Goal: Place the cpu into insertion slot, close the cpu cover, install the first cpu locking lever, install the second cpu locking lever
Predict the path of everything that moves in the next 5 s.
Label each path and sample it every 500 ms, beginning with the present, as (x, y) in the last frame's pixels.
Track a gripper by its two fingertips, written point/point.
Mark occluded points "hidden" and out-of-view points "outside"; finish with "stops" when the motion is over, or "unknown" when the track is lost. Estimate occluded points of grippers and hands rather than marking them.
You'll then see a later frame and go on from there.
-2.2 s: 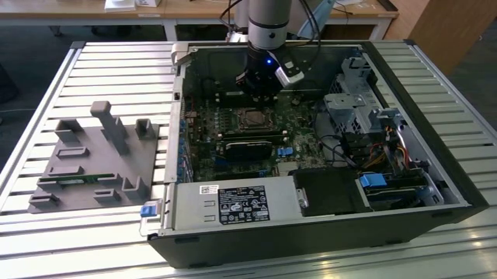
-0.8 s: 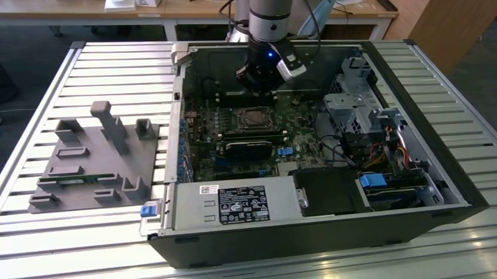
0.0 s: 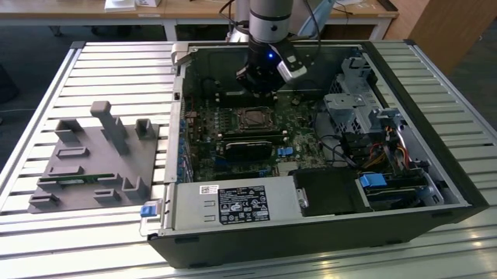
gripper: (261, 107)/(260, 108) (261, 108)/(260, 108) (261, 109)/(260, 109) (261, 110)/(260, 110) (262, 112)/(261, 112) (262, 115)/(262, 116) (263, 116)/(262, 116) (263, 112)/(263, 112) (264, 115)/(263, 115) (265, 120)/(264, 120) (265, 124)/(265, 124)

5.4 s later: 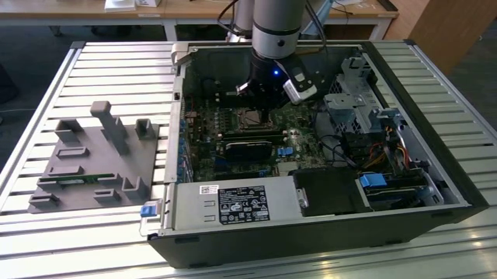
gripper: (263, 124)/(262, 124) (257, 125)/(256, 125) (256, 127)/(255, 127) (254, 126)/(253, 126) (251, 127)/(251, 127) (251, 129)/(250, 129) (251, 130)/(250, 130) (249, 130)/(248, 130) (248, 131)/(247, 131) stops

